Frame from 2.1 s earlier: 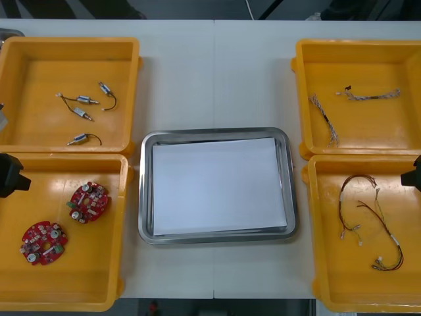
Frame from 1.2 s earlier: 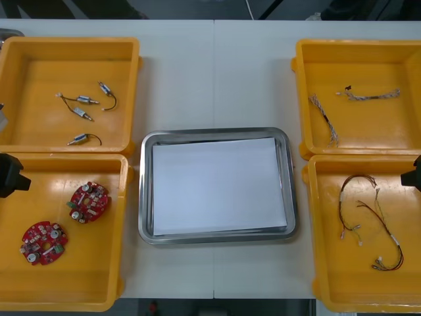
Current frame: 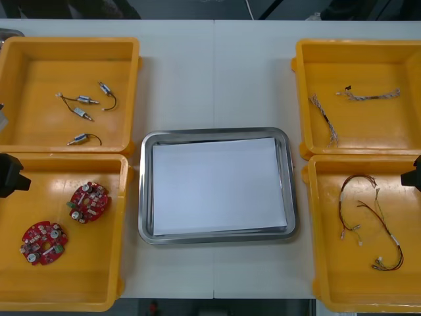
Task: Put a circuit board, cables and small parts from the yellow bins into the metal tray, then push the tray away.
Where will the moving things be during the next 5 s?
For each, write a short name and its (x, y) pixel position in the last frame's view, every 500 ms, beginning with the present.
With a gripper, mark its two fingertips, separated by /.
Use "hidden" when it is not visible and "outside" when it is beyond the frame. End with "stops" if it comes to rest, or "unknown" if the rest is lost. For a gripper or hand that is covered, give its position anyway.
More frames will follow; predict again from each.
robot's left gripper: (26, 186)/(0, 185) (26, 186)/(0, 185) (26, 187)/(0, 185) (26, 187)/(0, 185) (26, 197)/(1, 196) (49, 207)/(26, 207) (61, 224)/(39, 222) (68, 227)/(47, 225) (72, 234)/(51, 232) (67, 236)/(61, 235) (65, 235)/(59, 234)
robot's right gripper: (403, 181)/outside (403, 181)/outside (403, 181)/outside (403, 181)/outside (403, 183)/outside (408, 215)/outside (410, 222)/outside (393, 233)/(415, 231) (387, 238)/(408, 235) (385, 244)/(406, 242) (384, 244)/(405, 242)

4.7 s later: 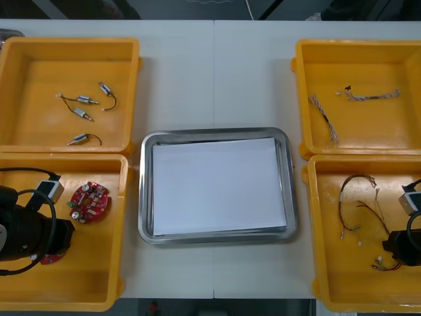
round red circuit board: (47, 243) (41, 242) (30, 227) (51, 201) hidden hidden hidden (180, 206) stops
red, black and yellow cable: (386, 235) (385, 235) (402, 229) (413, 215) (410, 189) (404, 175) (401, 173) (397, 170) (390, 170) (360, 169) (301, 170)
robot's left gripper: (66, 236)/(60, 235) (58, 237)/(51, 235) (44, 228)/(37, 226) (66, 194)/(60, 190) (115, 183)/(110, 178) (166, 191)/(161, 186) (193, 202)/(188, 198) (197, 212)/(193, 207) (205, 216)/(191, 201) (189, 182)/(171, 169) (160, 142)/(139, 135)
robot's right gripper: (385, 245)/(406, 243) (389, 244)/(398, 243) (397, 242)/(397, 242) outside (419, 185)/(419, 185) (409, 170)/(410, 170) (407, 168)/(408, 168) (406, 169)/(407, 168) (404, 170)/(405, 170) (377, 162)/(378, 162) (305, 161)/(305, 161)

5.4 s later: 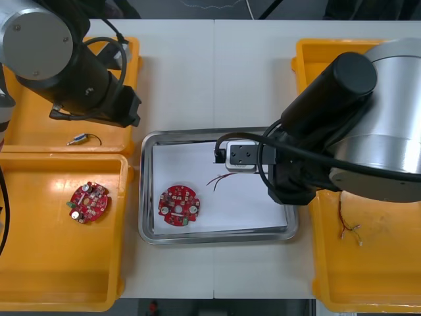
red, black and yellow cable: (262, 188) (247, 203) (244, 207) stops
robot's left gripper: (136, 124)/(114, 120) (102, 117)/(80, 117) (92, 119)/(72, 114) (85, 117)/(68, 110) (89, 136)/(72, 128) (93, 135)/(77, 127) (92, 142)/(77, 134) (90, 141)/(73, 134) (90, 143)/(75, 136) (91, 147)/(76, 140) (86, 144)/(81, 141)
robot's right gripper: (272, 174)/(272, 173) (254, 192)/(254, 192) (250, 201)/(250, 200) (251, 211)/(248, 189) (247, 201)/(246, 180) (274, 174)/(275, 150) (308, 101)/(321, 77) (369, 77)/(392, 62) (384, 96)/(407, 87) (383, 84)/(406, 80) (384, 70)/(408, 70)

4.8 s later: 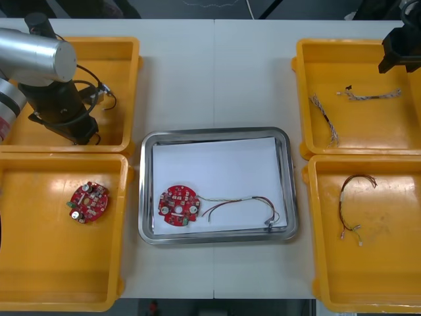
small metal cylinder with wire: (84, 138) (86, 131) (85, 107) (114, 91) (156, 134) (174, 155) (176, 159) stops
robot's left gripper: (86, 144)/(81, 142) (89, 134)/(84, 131) (85, 106)/(79, 103) (115, 92)/(107, 90) (172, 134)/(165, 131) (176, 158)/(169, 156) (177, 158)/(170, 156) (182, 161)/(167, 156) (183, 161)/(163, 155) (159, 124)/(136, 123) (113, 97)/(90, 101)
robot's right gripper: (381, 73)/(404, 73) (383, 62)/(407, 65) (374, 67)/(395, 76) (369, 76)/(383, 91) (367, 84)/(376, 101) (368, 84)/(375, 101) (364, 98)/(369, 115) (367, 94)/(371, 111) (367, 93)/(372, 110) (361, 97)/(366, 114) (360, 97)/(366, 114)

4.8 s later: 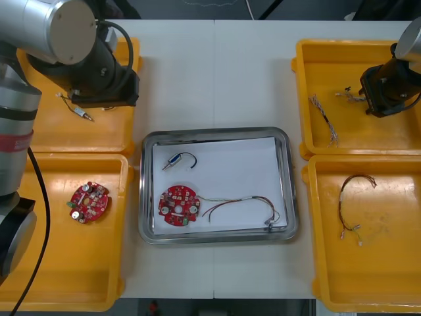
twisted grey-white cable: (369, 97) (370, 98) (371, 99) (374, 100) (384, 96) (398, 76) (401, 48) (369, 46) (315, 70) (278, 111) (253, 138)
small metal cylinder with wire: (78, 110) (78, 110) (77, 110) (76, 110) (77, 109) (78, 108) (78, 106) (75, 99) (75, 94) (78, 87) (79, 87)
robot's left gripper: (133, 104)/(110, 106) (90, 96)/(66, 101) (80, 93)/(58, 100) (84, 104)/(64, 112) (86, 106)/(67, 114) (84, 114)/(79, 116) (82, 107)/(77, 109) (78, 101)/(72, 103) (78, 96)/(72, 96) (82, 88)/(75, 89) (82, 88)/(76, 88)
robot's right gripper: (360, 97)/(366, 114) (362, 103)/(365, 112) (365, 105)/(366, 105) (370, 111)/(370, 111) (386, 100)/(386, 100) (402, 87)/(402, 87) (410, 45)/(410, 45) (376, 44)/(376, 44) (314, 70)/(314, 70) (286, 110)/(286, 110) (253, 131)/(253, 131)

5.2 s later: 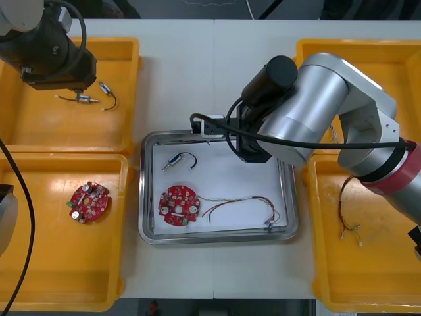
twisted grey-white cable: (240, 147) (241, 160) stops
small metal cylinder with wire: (79, 86) (79, 86) (80, 86) (81, 86) (87, 88) (115, 98) (155, 120) (171, 135) (187, 150) (200, 163) (200, 163)
robot's left gripper: (82, 88)/(76, 88) (82, 88)/(76, 88) (83, 88)/(76, 88) (83, 88)/(77, 88) (87, 87)/(80, 88) (119, 95)/(112, 94) (166, 128)/(160, 126) (196, 150)/(191, 147) (200, 161)/(195, 158) (200, 164)/(194, 161) (206, 168)/(189, 157)
robot's right gripper: (243, 136)/(243, 136) (246, 155)/(245, 155) (242, 169)/(240, 151) (249, 172)/(247, 151) (265, 136)/(275, 114) (298, 126)/(319, 112) (365, 142)/(391, 143) (400, 174)/outside (405, 190)/outside (409, 190)/outside (410, 190)/outside

